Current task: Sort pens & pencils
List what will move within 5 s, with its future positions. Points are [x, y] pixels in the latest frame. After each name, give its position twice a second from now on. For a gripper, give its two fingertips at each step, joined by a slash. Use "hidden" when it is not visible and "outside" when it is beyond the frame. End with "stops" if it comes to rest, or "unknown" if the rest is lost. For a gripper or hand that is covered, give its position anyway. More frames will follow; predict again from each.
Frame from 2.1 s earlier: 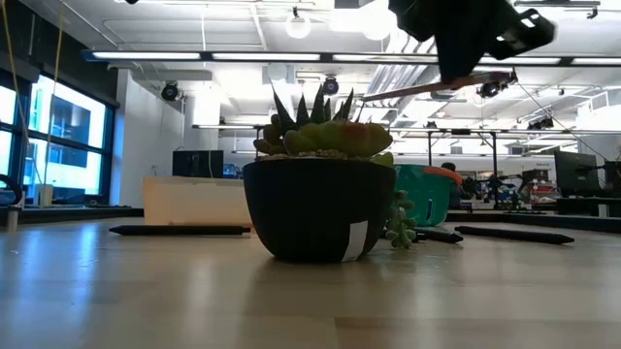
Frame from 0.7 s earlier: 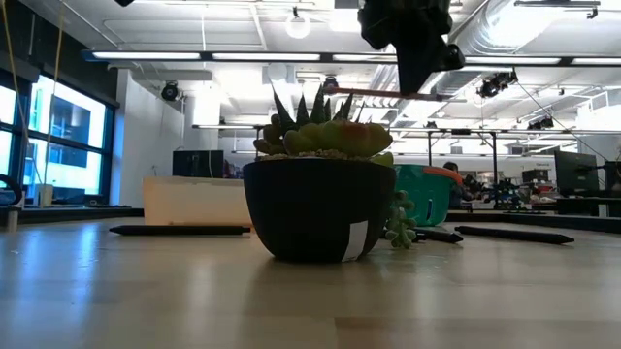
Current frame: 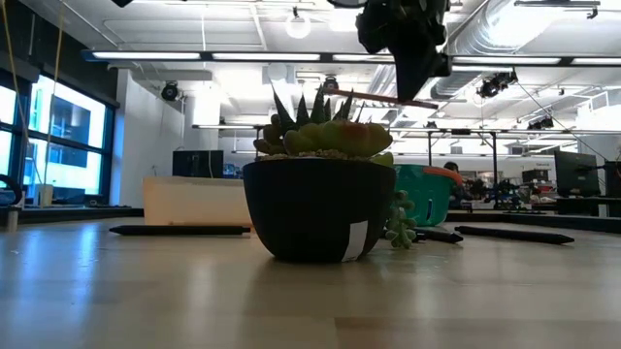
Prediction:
orange pencil: [380, 98] [377, 103] [367, 103] [356, 102] [343, 100] [325, 99] [306, 105] [297, 113] [294, 112] [291, 111] [285, 117]
robot's right gripper: [406, 103]/[406, 103] [403, 108]/[403, 108] [396, 112]/[396, 112] [386, 112]/[386, 112] [369, 109]/[369, 109] [345, 107]/[345, 107] [323, 114]/[323, 114] [319, 121]/[319, 121] [308, 117]/[308, 117] [306, 116]/[306, 116] [301, 117]/[301, 117]

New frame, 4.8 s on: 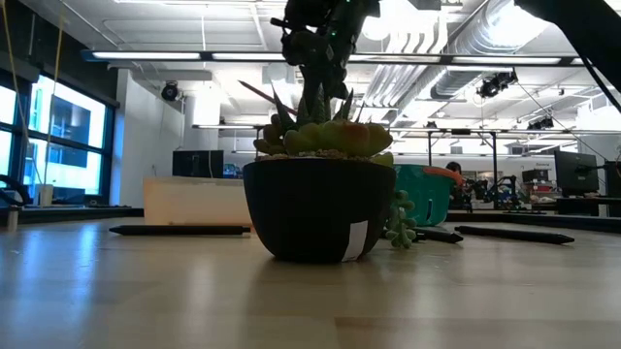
orange pencil: [289, 111] [279, 126] [271, 143] [264, 155] [258, 165] [255, 176] [249, 176] [246, 175] [246, 176] [245, 178] hidden
robot's right gripper: [305, 116]/[305, 116] [297, 134]/[297, 134] [282, 148]/[282, 148] [282, 172]/[282, 172] [281, 181]/[281, 181] [282, 188]/[282, 188] stops

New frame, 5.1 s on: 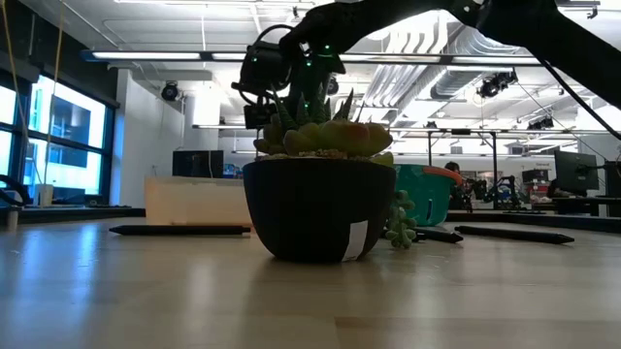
robot's left gripper: outside outside outside outside outside [146, 4]/outside [149, 40]/[149, 34] [165, 22]/[167, 14] [171, 14]/[175, 7] [173, 9]/[177, 2] [173, 5]/outside
robot's right gripper: [284, 192]/[284, 192] [284, 192]/[284, 192] [270, 150]/[270, 150] [277, 133]/[278, 133] [267, 85]/[270, 88] [275, 44]/[278, 48] [274, 6]/[277, 11] outside outside outside outside

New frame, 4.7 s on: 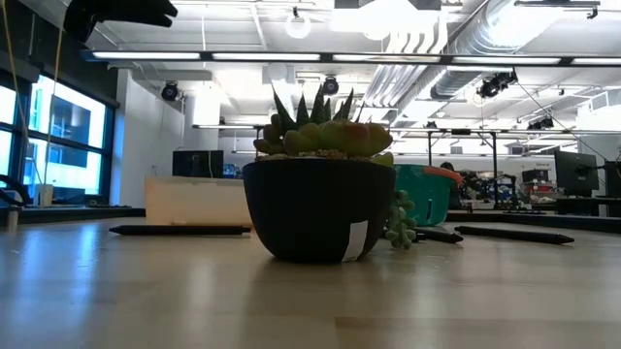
robot's left gripper: [173, 7]/outside [171, 8]/[175, 1] [161, 22]/[165, 18] [153, 28]/[158, 24] stops
robot's right gripper: outside outside [450, 72]/[454, 83] [460, 115]/[468, 123] [481, 136]/[492, 143] [503, 175]/[515, 180] [496, 197]/[508, 200] [493, 210]/[503, 212] [494, 220]/[504, 221] [499, 230]/[508, 231] [503, 230]/[511, 231]

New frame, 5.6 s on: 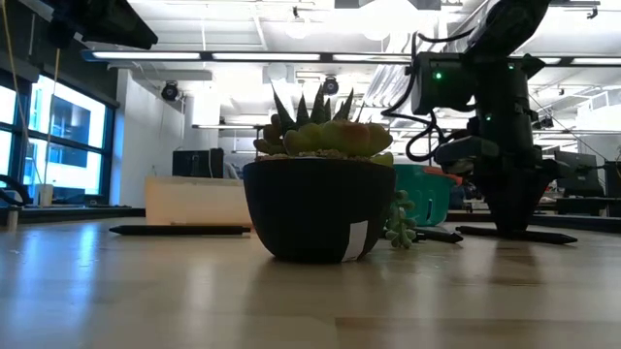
black pen: [516, 235] [520, 233] [513, 206] [504, 176] [492, 158] [459, 132] [430, 129] [421, 137] [420, 136] [414, 133] [405, 148]
robot's right gripper: [508, 239]/[517, 239] [518, 238]/[519, 238] [511, 210]/[511, 210] [499, 178]/[499, 178] [487, 163]/[487, 163] [456, 133]/[456, 133] [428, 130]/[428, 130] [420, 138]/[420, 138] [417, 136]/[417, 136] [413, 130]/[413, 130] [402, 149]/[402, 149]

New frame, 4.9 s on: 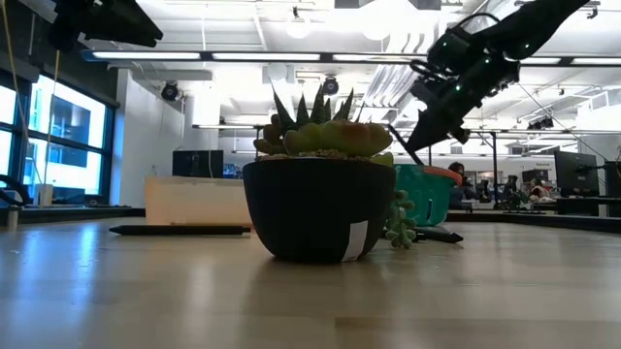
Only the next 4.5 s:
black pen: [407, 146] [400, 152] [396, 158] [400, 165] [404, 176] hidden hidden hidden hidden hidden
robot's right gripper: [407, 149]/[407, 149] [390, 154]/[390, 154] [395, 158]/[395, 158] [399, 171]/[399, 171] [399, 184]/[399, 184] [398, 184]/[399, 184] [394, 182]/[394, 182] [393, 180]/[394, 182] [389, 154]/[390, 156] [394, 146]/[395, 150]

